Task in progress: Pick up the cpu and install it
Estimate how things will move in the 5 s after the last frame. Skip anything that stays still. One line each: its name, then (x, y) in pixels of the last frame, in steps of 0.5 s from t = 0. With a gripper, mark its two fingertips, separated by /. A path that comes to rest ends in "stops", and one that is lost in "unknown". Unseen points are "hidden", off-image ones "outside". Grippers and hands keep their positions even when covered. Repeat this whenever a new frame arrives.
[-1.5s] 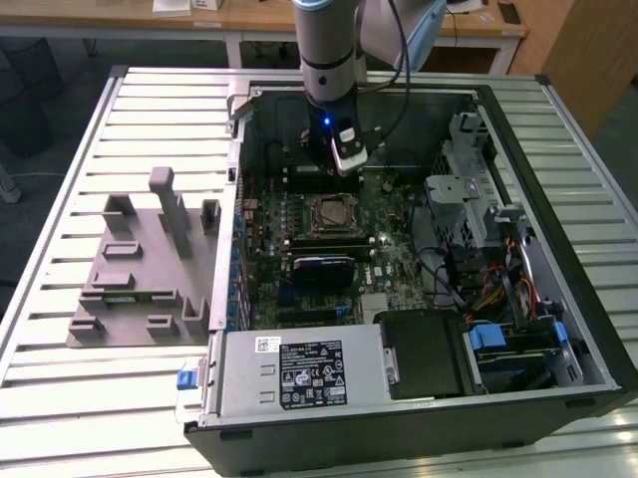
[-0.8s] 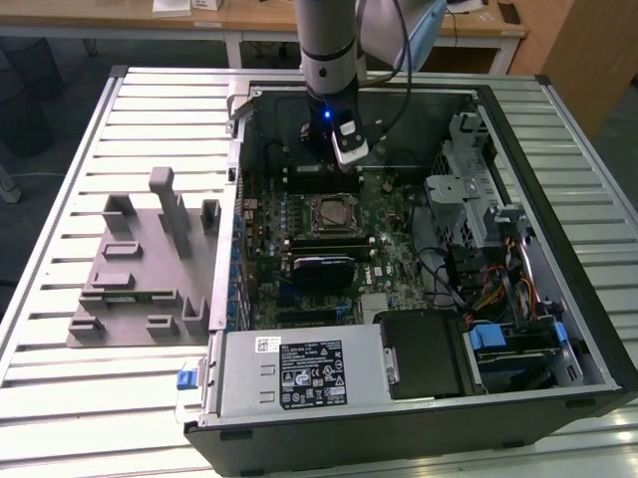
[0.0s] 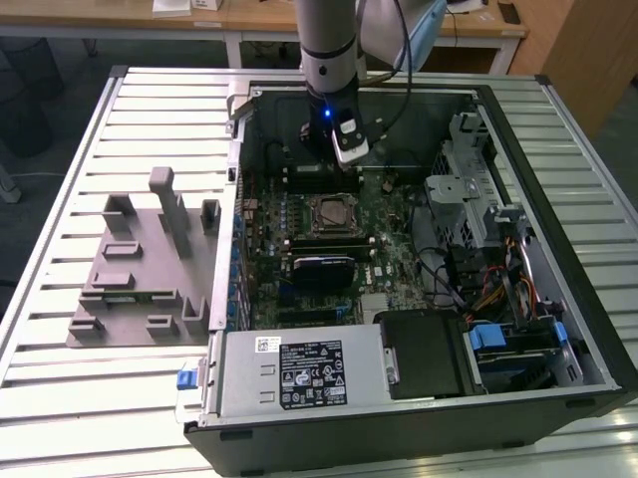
gripper: (334, 211)/(334, 211) (332, 215)/(332, 215) (331, 218)/(331, 218) (332, 223)/(331, 223) (331, 228)/(331, 228) (330, 232)/(330, 231) (330, 235)/(330, 235) (330, 234)/(330, 234) (330, 229)/(330, 229) stops

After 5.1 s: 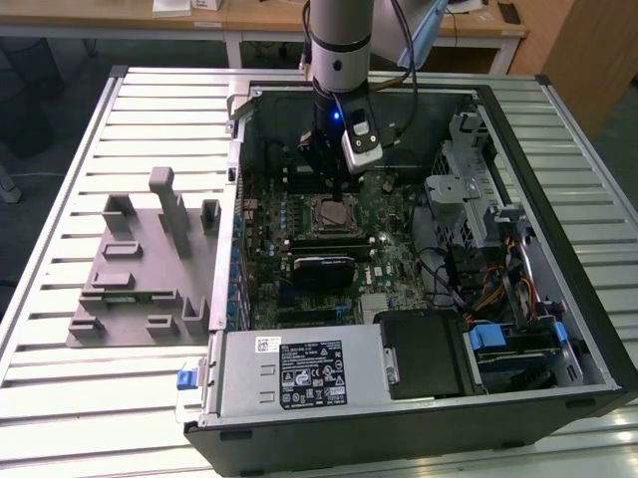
gripper: (331, 227)/(330, 227) (331, 227)/(330, 227) (331, 225)/(330, 225) (331, 220)/(331, 220) (331, 219)/(331, 219) (331, 219)/(331, 219) (332, 223)/(332, 223) (333, 228)/(332, 228) (333, 233)/(333, 233) (334, 239)/(333, 239) (333, 246)/(333, 246)

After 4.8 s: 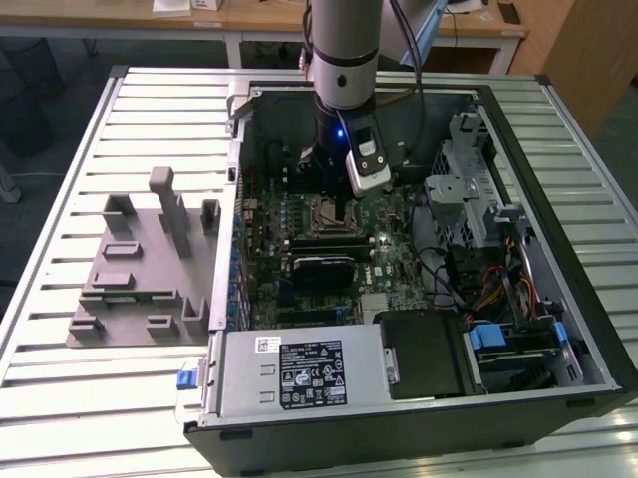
gripper: (334, 243)/(333, 243) (331, 249)/(331, 249) (325, 252)/(325, 252) (325, 254)/(325, 254) (322, 248)/(322, 248) (321, 250)/(321, 250) (319, 250)/(319, 250) (316, 252)/(316, 252) (315, 256)/(314, 256) (312, 259)/(312, 259) (310, 260)/(310, 260)

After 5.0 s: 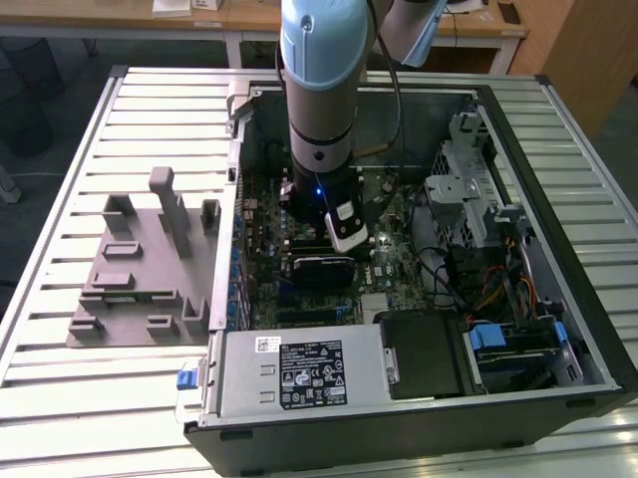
gripper: (310, 260)/(310, 260) (309, 262)/(308, 262) (307, 262)/(306, 262) (306, 261)/(305, 261) (305, 258)/(305, 258) (305, 257)/(304, 257) (304, 256)/(304, 256) (303, 256)/(303, 256) (303, 253)/(303, 253) (303, 246)/(303, 246) (304, 238)/(303, 238)

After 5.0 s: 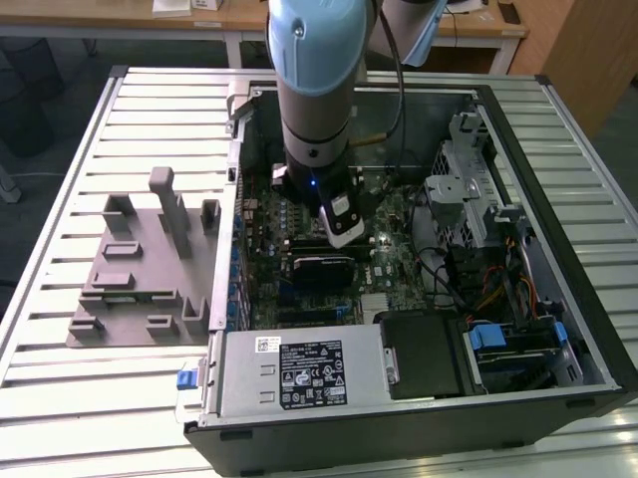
gripper: (304, 238)/(303, 238) (304, 232)/(304, 232) (305, 234)/(305, 234) (310, 240)/(309, 240) (319, 243)/(319, 243) (321, 246)/(321, 246) (320, 246)/(320, 246) (319, 250)/(319, 250) (316, 253)/(316, 253) (310, 256)/(309, 256) (305, 259)/(305, 259)

